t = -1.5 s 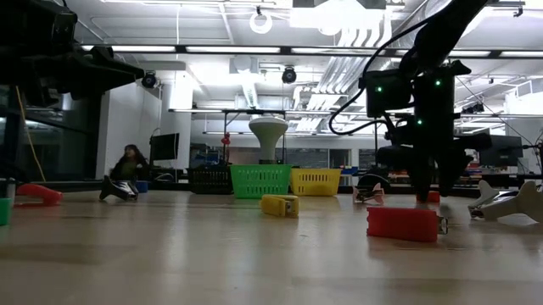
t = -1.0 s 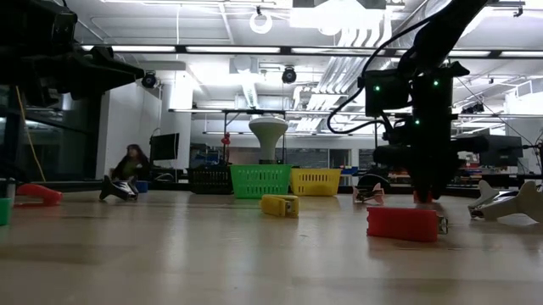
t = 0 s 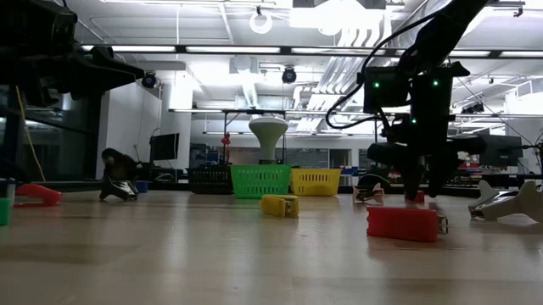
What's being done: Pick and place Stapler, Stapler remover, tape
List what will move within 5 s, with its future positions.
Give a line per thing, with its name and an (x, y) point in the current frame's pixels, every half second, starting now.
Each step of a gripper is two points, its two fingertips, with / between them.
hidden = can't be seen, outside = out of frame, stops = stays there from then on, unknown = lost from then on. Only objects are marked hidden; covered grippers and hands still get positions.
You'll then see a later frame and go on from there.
small red tape roll: (414, 197) (411, 197) (409, 197) (404, 194) (390, 185) (347, 168) (293, 156) hidden hidden hidden hidden
robot's right gripper: (415, 199)/(434, 195) (408, 200)/(426, 198) (411, 202)/(424, 200) (416, 202)/(421, 201) (407, 191)/(409, 190) (353, 166)/(354, 166) (297, 158)/(298, 157) (273, 164)/(274, 162) (274, 165)/(275, 161) (302, 160)/(307, 156) (357, 148)/(369, 141)

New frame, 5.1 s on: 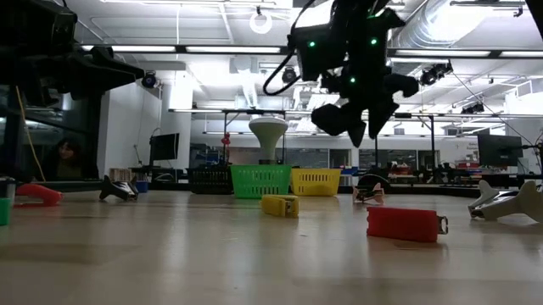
pink staple remover: (368, 194) (368, 194) (368, 194) (368, 194) (368, 194) (367, 195) (364, 195) (362, 196) (334, 153) (314, 127) (310, 122)
robot's right gripper: (360, 143)/(373, 135) (369, 145)/(393, 139) (363, 200)/(403, 203) (349, 199)/(385, 201) (344, 204)/(380, 206) (352, 208)/(380, 209) (359, 207)/(374, 207) (364, 205)/(372, 204) (329, 157)/(334, 156) (316, 131)/(319, 130) (312, 126)/(315, 125)

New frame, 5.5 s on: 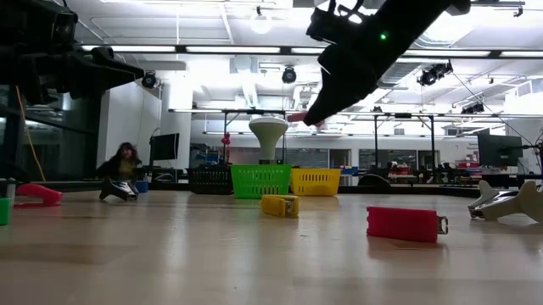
pink staple remover: (306, 118) (304, 108) (302, 99) (294, 82) (287, 74) (276, 68) (271, 79) (266, 88) (260, 82) (259, 80) (258, 77)
robot's left gripper: (141, 79)/(132, 83) (142, 76)/(133, 80) (140, 73)/(130, 77) (143, 55)/(135, 57) (175, 55)/(166, 59) (220, 76)/(211, 83) (256, 72)/(245, 84) (257, 71)/(246, 83) (256, 74)/(245, 85) (258, 69)/(248, 79) (258, 70)/(249, 80)
robot's right gripper: (309, 122)/(311, 121) (301, 110)/(304, 109) (305, 102)/(308, 101) (296, 86)/(300, 86) (288, 74)/(291, 75) (277, 71)/(279, 71) (275, 84)/(277, 83) (267, 95)/(268, 92) (261, 87)/(263, 85) (259, 83)/(261, 81) (260, 83)/(263, 80)

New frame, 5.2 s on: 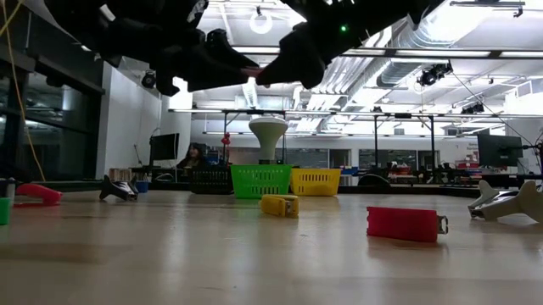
pink staple remover: (257, 75) (257, 75) (257, 75) (252, 89) (248, 103) (232, 126) (209, 154) hidden hidden hidden hidden
robot's left gripper: (258, 69)/(249, 79) (258, 68)/(248, 78) (256, 69)/(251, 74) (255, 71)/(252, 74) (250, 89)/(249, 93) (218, 122)/(219, 127) (204, 146)/(205, 148) (214, 163)/(214, 166) (214, 161)/(214, 167) (207, 143)/(206, 149) (199, 136)/(196, 141)
robot's right gripper: (259, 80)/(261, 77) (258, 79)/(261, 76) (258, 79)/(261, 76) (257, 79)/(261, 76) (268, 93)/(278, 88) (308, 132)/(319, 126) (323, 143)/(333, 135) (334, 150)/(342, 140) (359, 157)/(366, 145) (372, 158)/(375, 145) (406, 150)/(403, 144)

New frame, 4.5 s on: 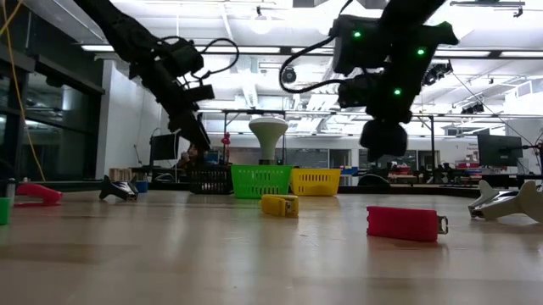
beige staple remover: (507, 202) (507, 202) (507, 202) (507, 202) (507, 202) (507, 202) (507, 202) (507, 202) (503, 202) (484, 196) (428, 167)
robot's left gripper: (207, 143)/(206, 149) (199, 136)/(196, 141) (203, 131)/(200, 136) (203, 131)/(200, 136) (203, 131)/(201, 136) (203, 131)/(201, 136) (203, 132)/(200, 136) (203, 132)/(200, 136) (203, 132)/(200, 136) (203, 132)/(200, 136) (211, 126)/(210, 129)
robot's right gripper: (372, 158)/(375, 145) (406, 150)/(403, 144) (439, 149)/(421, 150) (500, 151)/(456, 162) outside/(494, 184) outside/(490, 190) outside/(493, 207) outside/(479, 207) (541, 215)/(482, 206) (523, 212)/(491, 207) (429, 176)/(420, 171)

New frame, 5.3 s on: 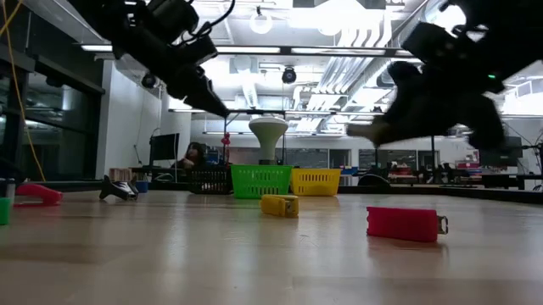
beige staple remover: (371, 130) (327, 90) (317, 82) (304, 95) (302, 97) (302, 97) (301, 97) (299, 101) (296, 105) (277, 124) (261, 128)
robot's left gripper: (229, 113)/(227, 115) (268, 95)/(266, 99) (291, 77)/(293, 81) (295, 87)/(295, 93) (293, 92)/(293, 99) (293, 94)/(293, 99) (293, 94)/(293, 97) (294, 93)/(293, 96) (293, 96)/(292, 99) (268, 123)/(270, 128) (252, 126)/(255, 131)
robot's right gripper: (376, 141)/(371, 135) (329, 99)/(329, 96) (317, 90)/(316, 88) (301, 102)/(302, 99) (301, 105)/(301, 102) (300, 104)/(300, 101) (301, 106)/(301, 103) (301, 106)/(301, 103) (301, 111)/(302, 105) (317, 139)/(320, 132) (323, 149)/(327, 142)

